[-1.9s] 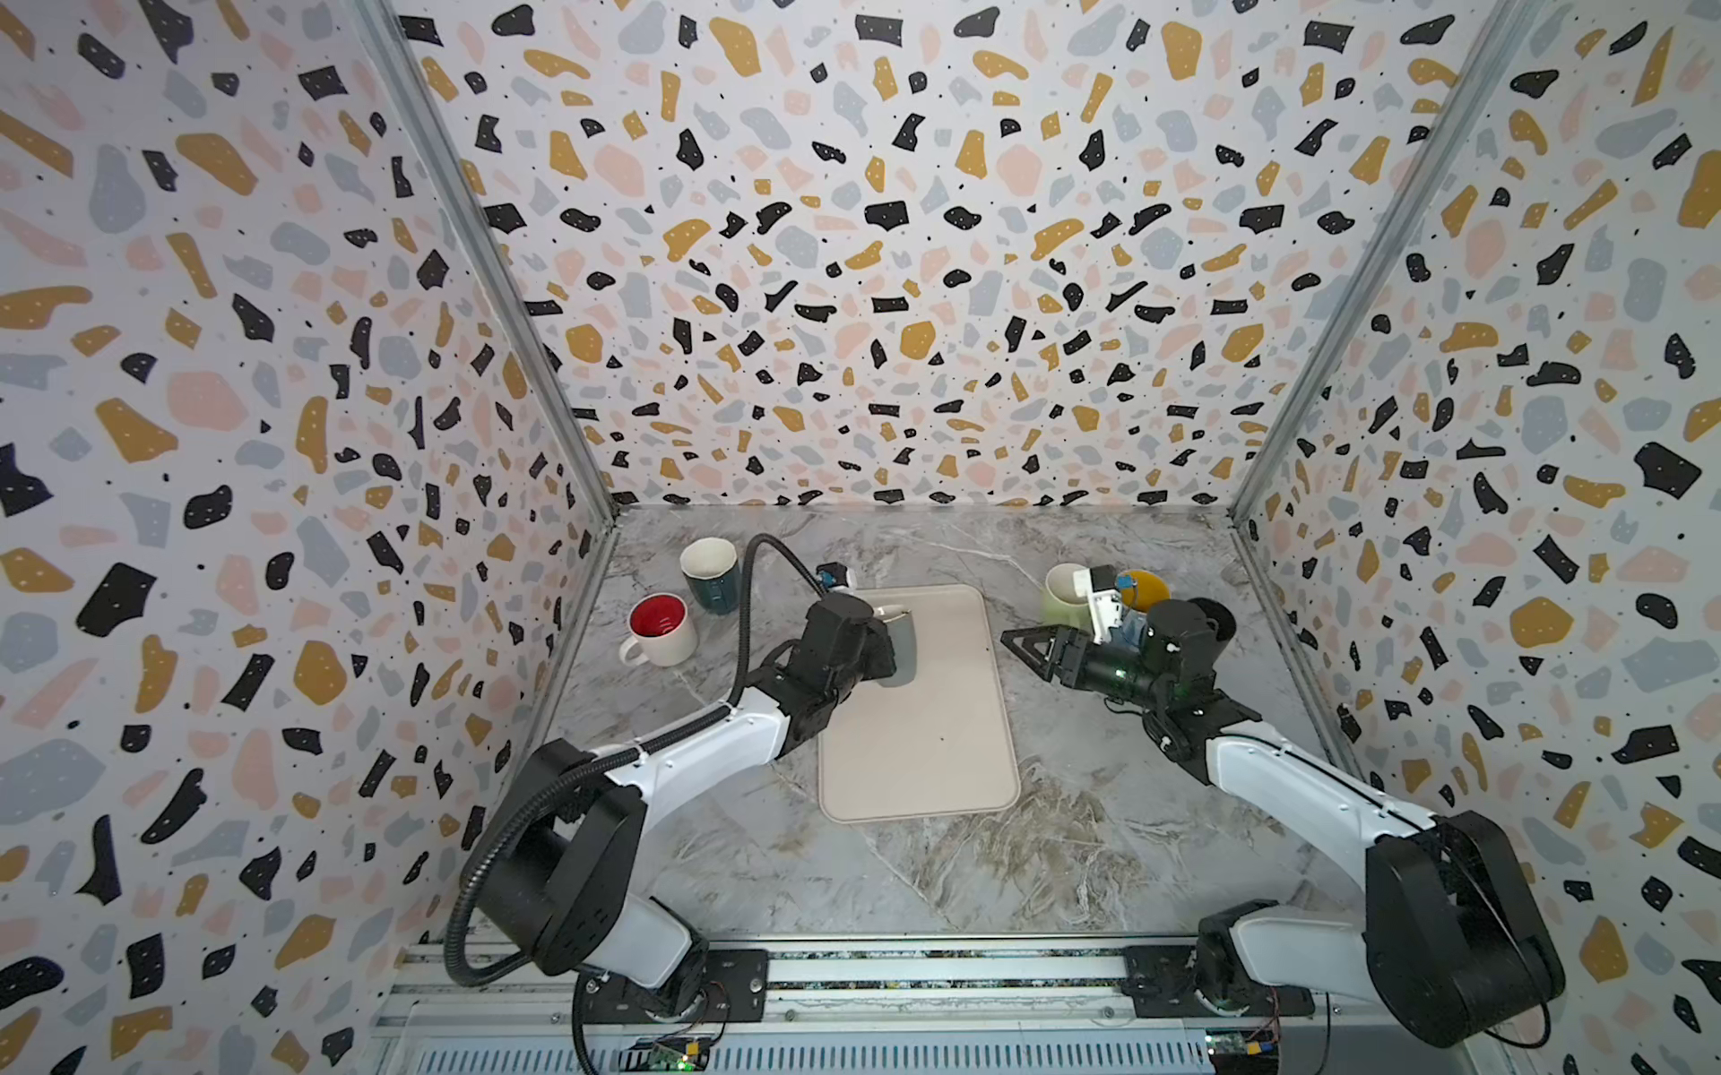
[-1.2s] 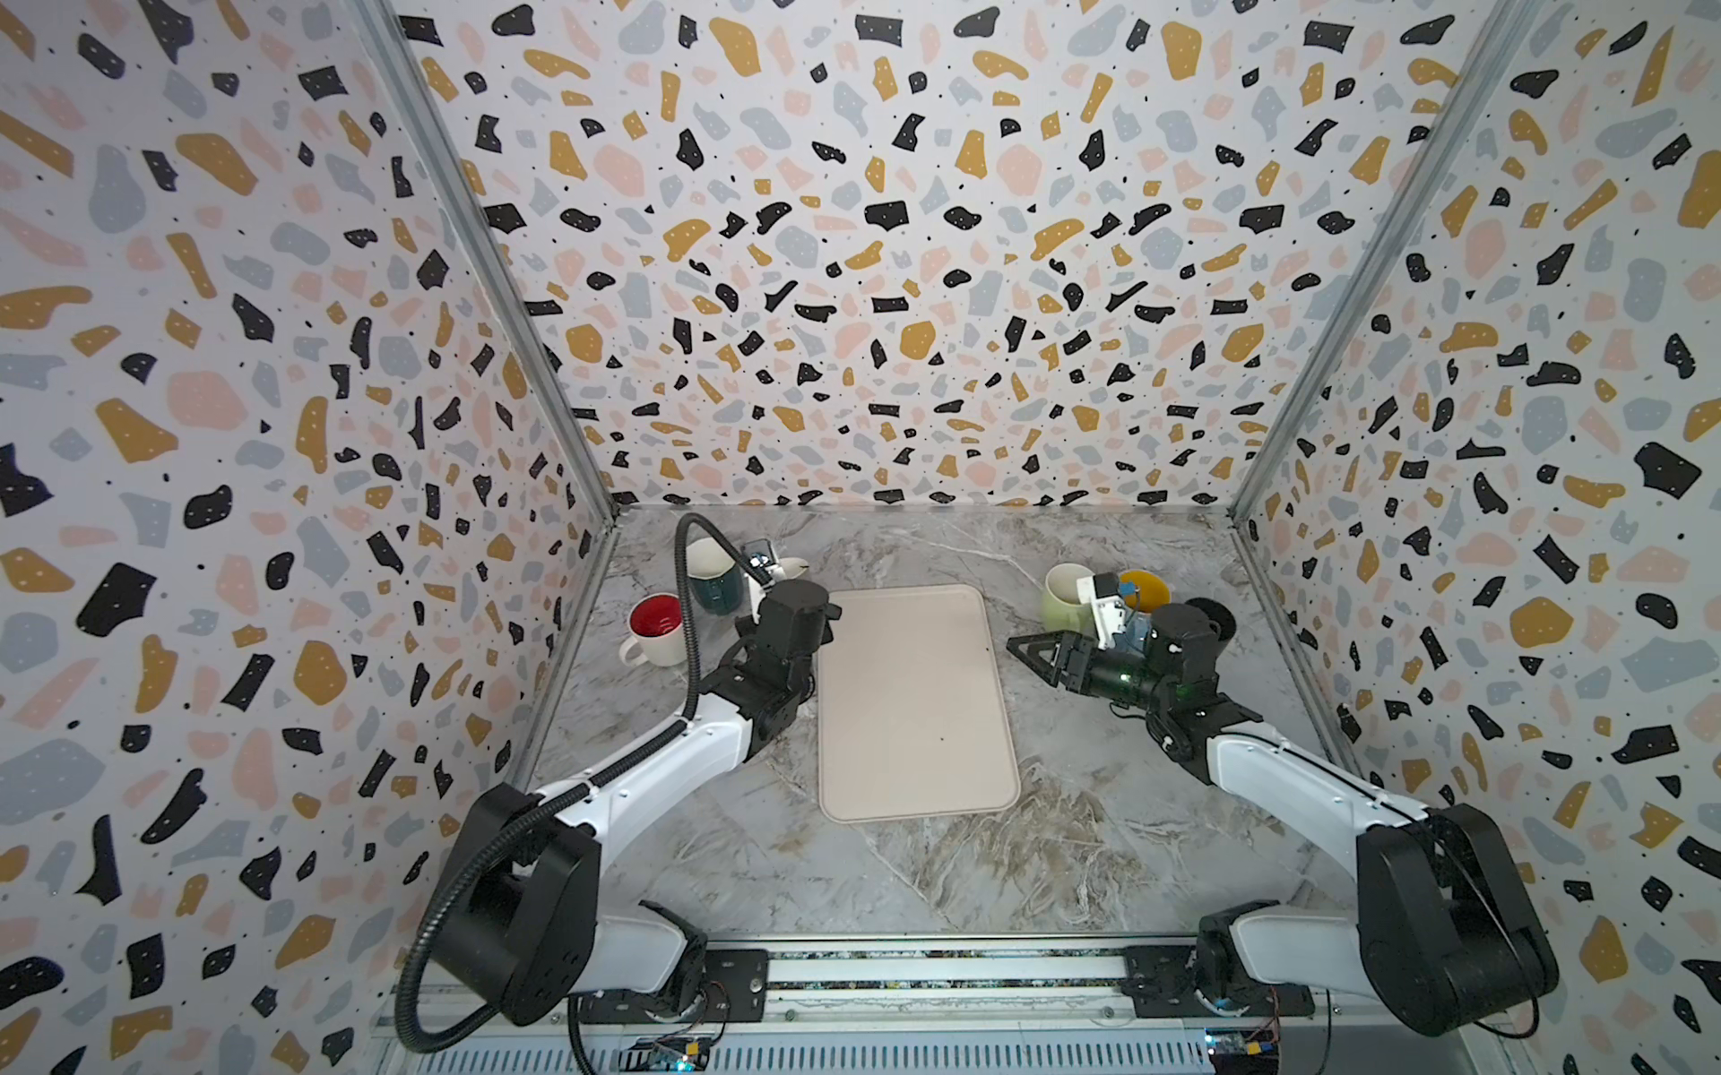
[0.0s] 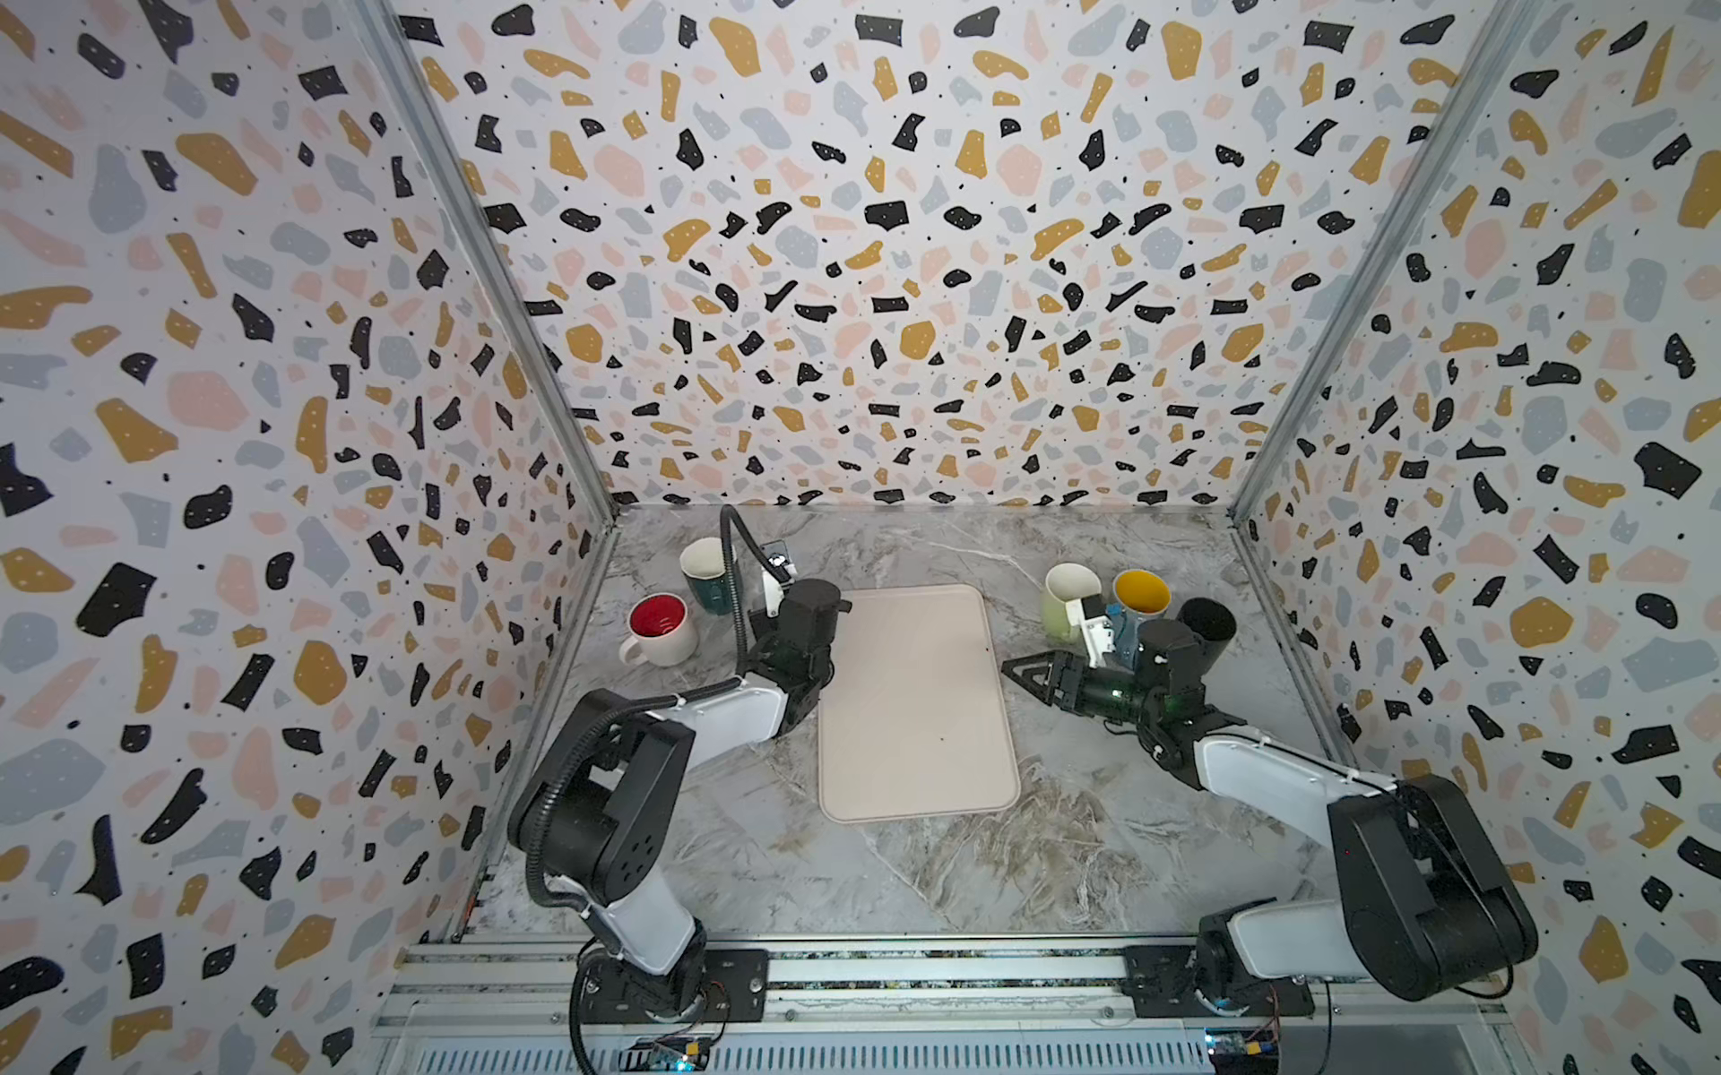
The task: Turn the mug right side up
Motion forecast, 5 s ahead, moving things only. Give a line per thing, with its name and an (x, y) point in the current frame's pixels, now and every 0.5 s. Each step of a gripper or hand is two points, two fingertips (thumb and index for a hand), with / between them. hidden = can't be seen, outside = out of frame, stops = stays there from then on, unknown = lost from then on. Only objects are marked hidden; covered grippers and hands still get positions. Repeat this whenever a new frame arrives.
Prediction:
grey mug: hidden (801, 615) (801, 613) (801, 613) (786, 660) stops
robot's left gripper: (780, 584)/(782, 584) (768, 571)/(796, 560) (784, 556)/(818, 546) (781, 563)/(818, 560) (776, 610)/(810, 608) (739, 620)/(804, 605) (702, 674)/(767, 642) (716, 700)/(779, 668) (700, 704)/(759, 668) stops
robot's right gripper: (1004, 667)/(1022, 675) (998, 675)/(1017, 682) (973, 688)/(997, 690) (972, 695)/(997, 698) (968, 704)/(994, 705) (918, 711)/(942, 700) (848, 670)/(863, 652) (801, 682)/(812, 659) (793, 701)/(799, 682) (787, 694)/(790, 686) (784, 683)/(785, 680)

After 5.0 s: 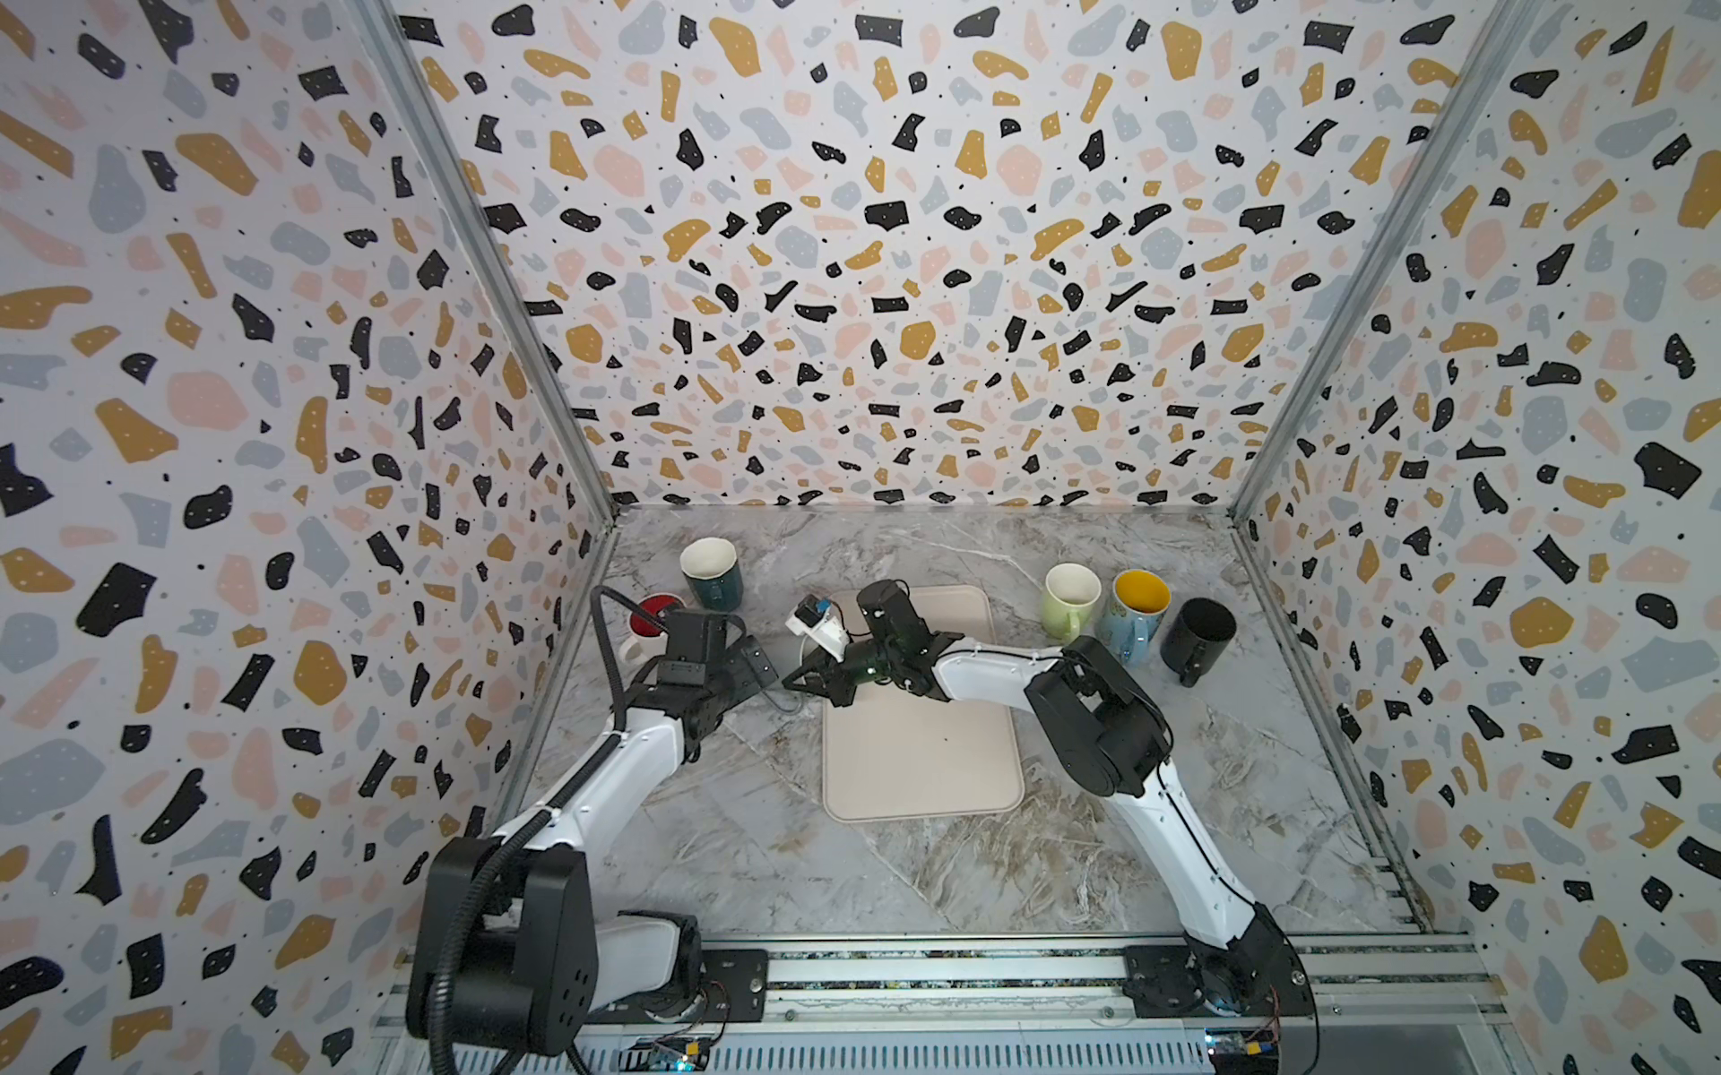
grey mug: (777, 666) (804, 648) (893, 615) (994, 593) (1009, 582) stops
robot's left gripper: (699, 695)/(758, 660) (694, 697)/(755, 661) (700, 691)/(760, 657) (706, 688)/(765, 655) (706, 688)/(766, 655) (706, 687)/(766, 654) (708, 686)/(767, 653) (710, 684)/(769, 652) (700, 670)/(760, 638) (643, 631)/(710, 597) (621, 630)/(690, 603)
robot's right gripper: (784, 683)/(785, 680) (803, 660)/(806, 657) (883, 620)/(887, 617) (985, 600)/(990, 598) (994, 599)/(999, 597) (992, 596)/(997, 594) (983, 579)/(995, 575) (972, 582)/(1004, 569) (967, 557)/(1013, 540) (987, 547)/(1040, 532) (1056, 573)/(1122, 566)

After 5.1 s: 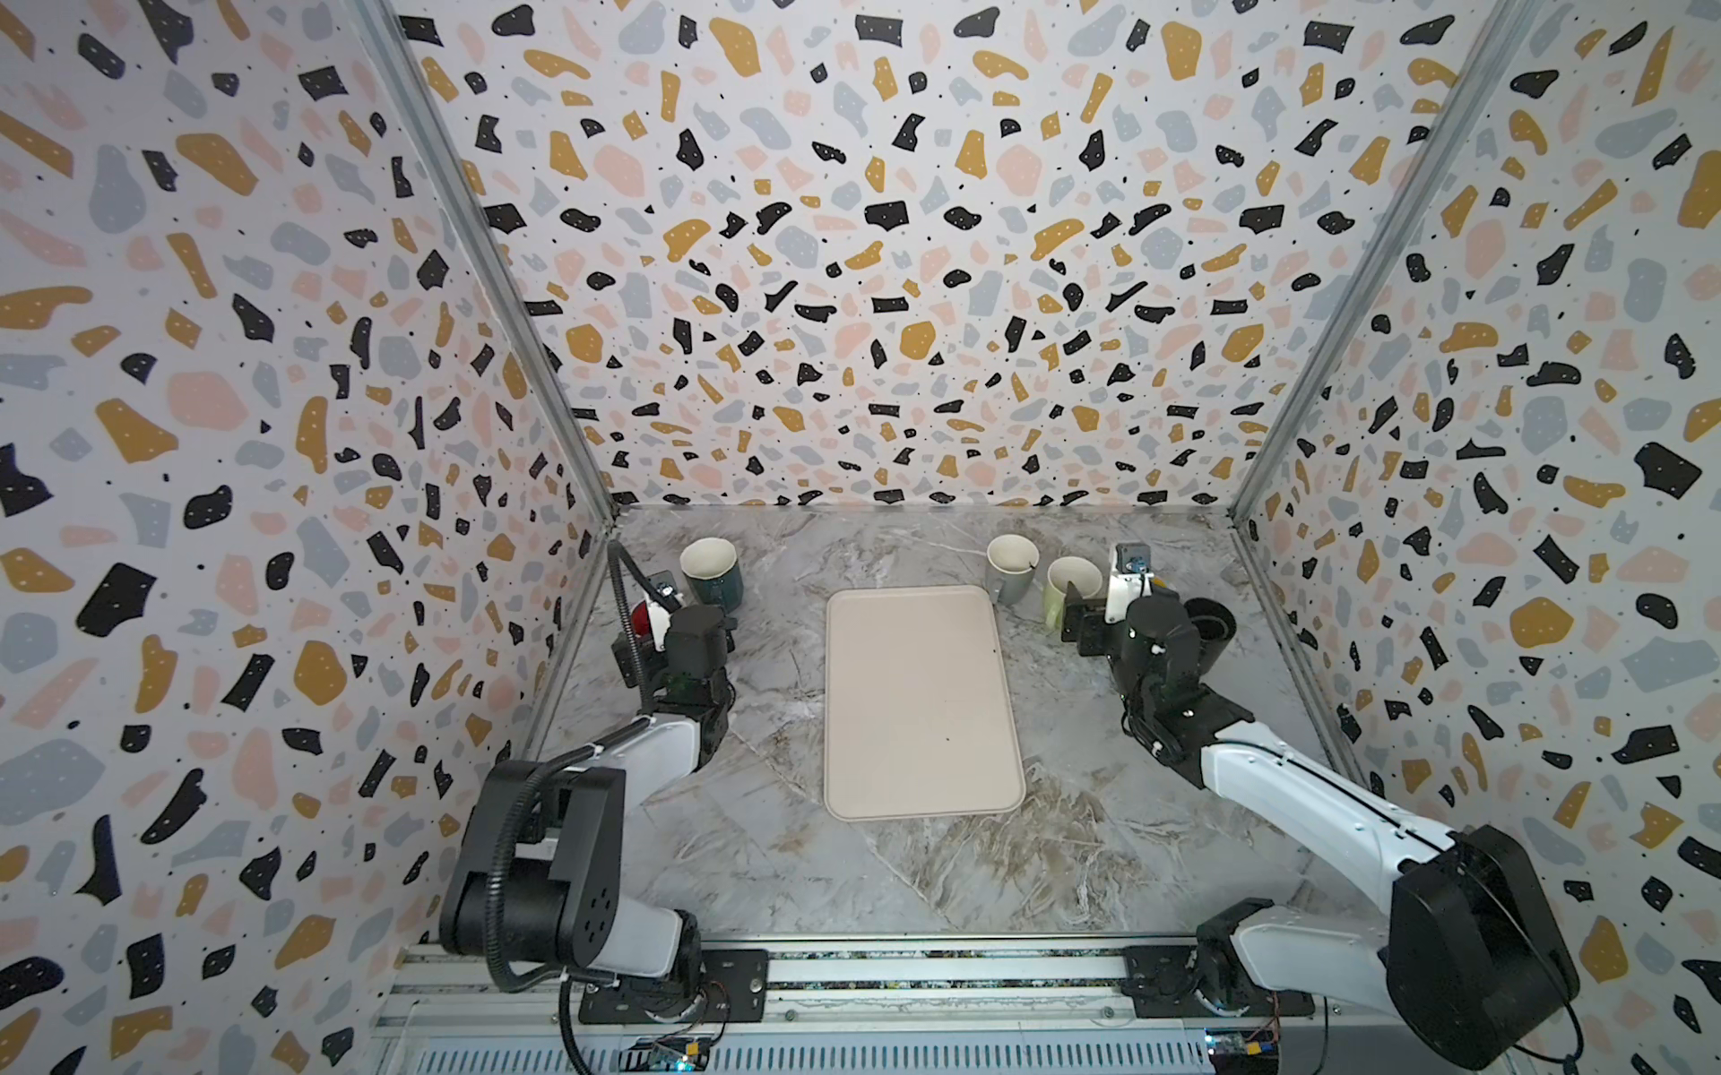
robot's left gripper: (624, 635)/(692, 610) (612, 669)/(682, 635) (613, 692)/(683, 660) stops
robot's right gripper: (1072, 584)/(1139, 581) (1110, 621)/(1179, 630) (1148, 624)/(1218, 639) (1168, 641)/(1237, 660) (1147, 650)/(1217, 662) (1133, 655)/(1203, 660) stops

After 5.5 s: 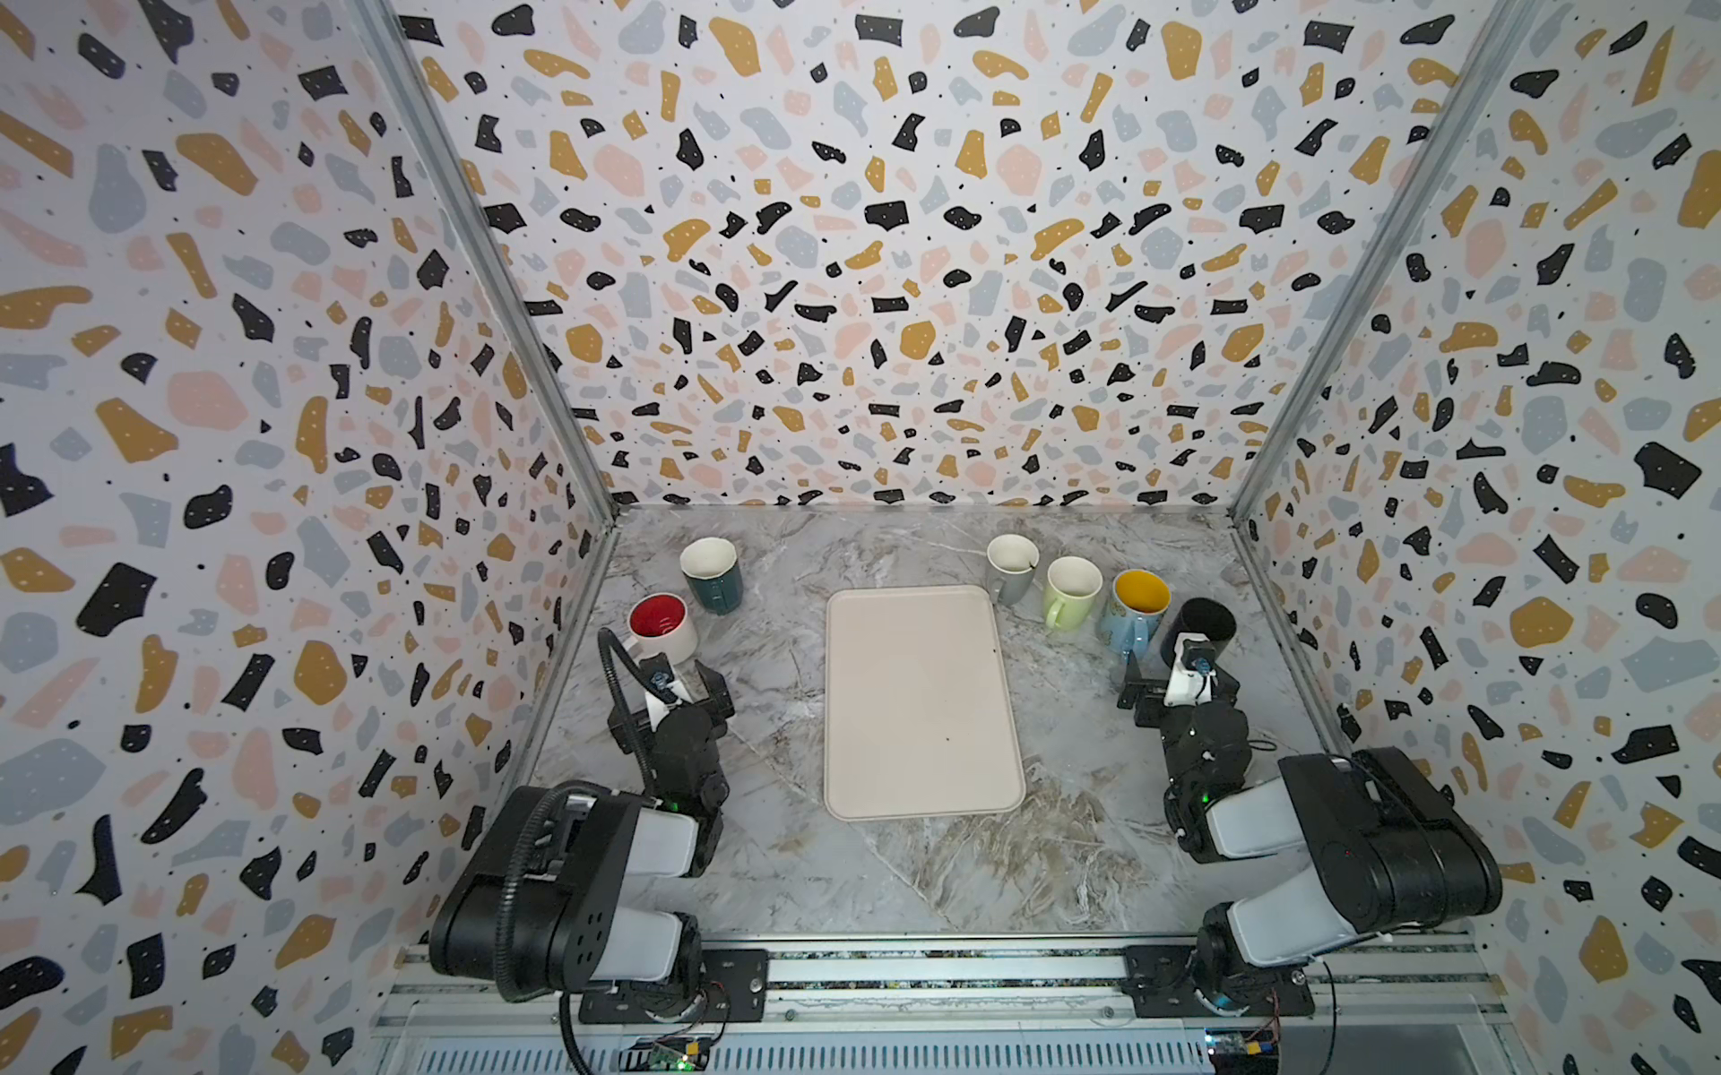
white mug with red interior: (659, 632) (659, 632) (659, 632) (659, 632) (659, 632) (659, 632) (659, 632) (659, 632) (659, 632) (720, 614) (796, 593)
dark teal mug: (713, 572) (713, 572) (713, 572) (713, 572) (713, 572) (713, 572) (713, 572) (713, 572) (713, 572) (750, 586) (797, 603)
hand on the left: outside outside outside outside outside outside outside (801, 973)/(777, 938) (707, 718)/(670, 709) (747, 649)/(713, 645) (819, 626)/(793, 622)

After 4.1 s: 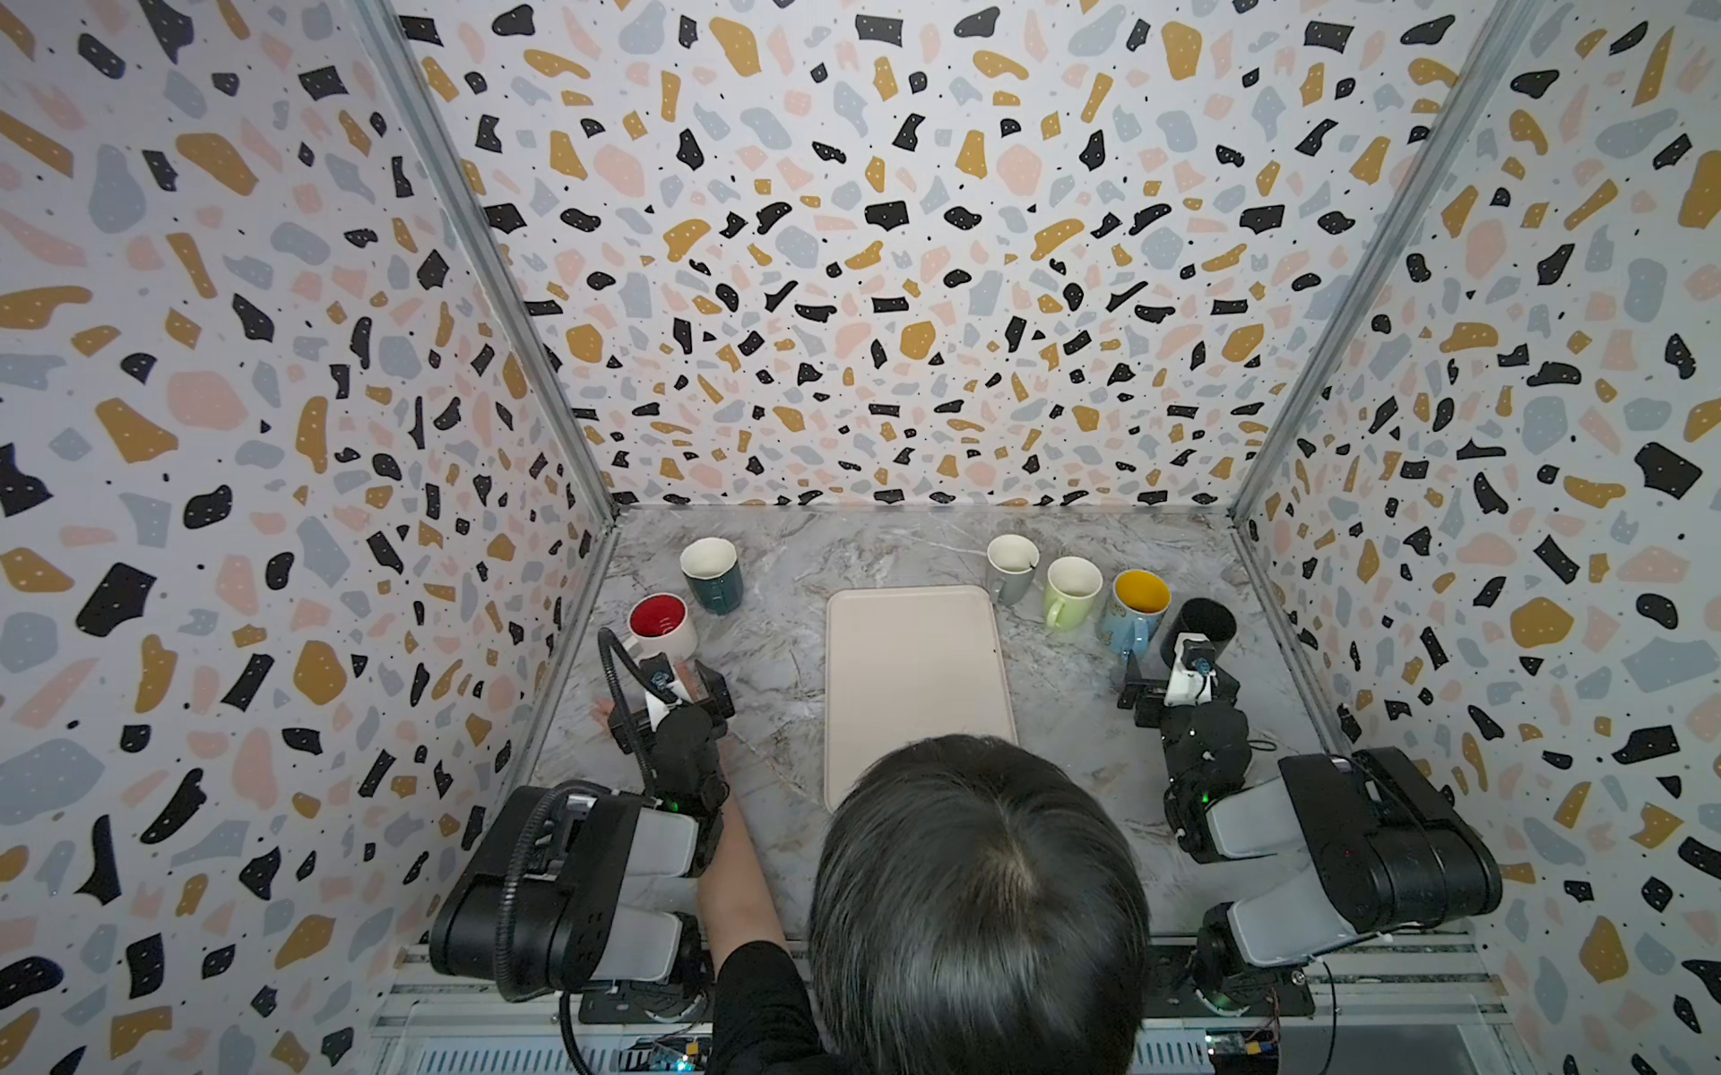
grey mug: (1011, 570) (1016, 568) (1020, 566) (1025, 564) (1025, 564) (1025, 564) (1029, 567) (1025, 577) (1019, 589) (1012, 602) (1001, 613)
white mug with red interior: (659, 632) (735, 610) (811, 589) (887, 567) (914, 630) stops
dark teal mug: (713, 572) (759, 589) (806, 606) (852, 623) (870, 664) stops
light green mug: (1070, 594) (1070, 594) (1070, 594) (1070, 594) (1070, 594) (1070, 594) (1075, 594) (1048, 612) (1014, 635) (984, 654) (969, 661)
blue mug with yellow interior: (1135, 610) (1135, 610) (1135, 610) (1135, 610) (1135, 610) (1135, 610) (1135, 610) (1094, 644) (1044, 686) (999, 721) (978, 726)
hand on the left: (688, 666)/(648, 664) (761, 644)/(729, 641) (834, 622)/(809, 617) (906, 599)/(890, 594) (900, 689)/(907, 649) (994, 653)/(986, 629) (1086, 629)/(1047, 606) (1087, 636)/(1051, 609) (1067, 649)/(1044, 619) (1060, 659)/(1046, 626) (1101, 660)/(1086, 624)

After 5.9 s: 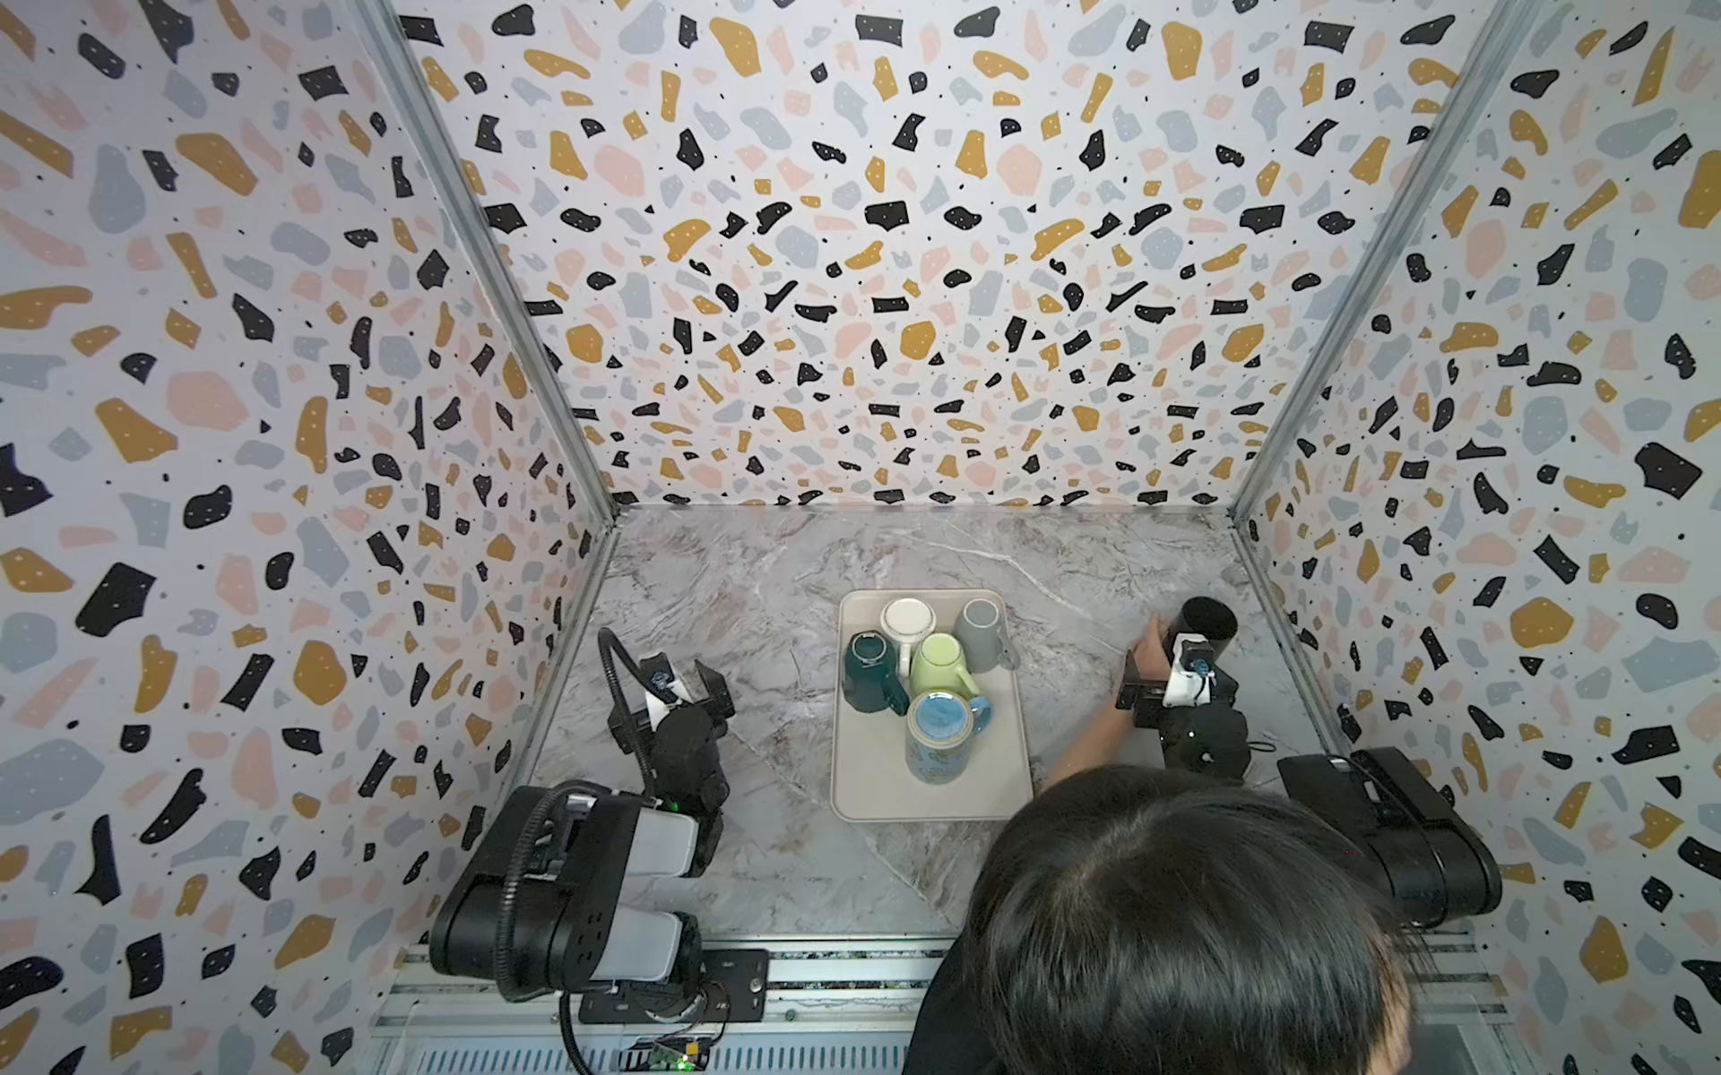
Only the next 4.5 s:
black mug: (1197, 637) (1141, 639) (1034, 672) (978, 714) stops
hand on the left: (1175, 661)/(1159, 621) (1139, 655)/(1122, 633) (1055, 702)/(1055, 667) (1000, 763)/(1011, 720) outside outside outside outside outside outside

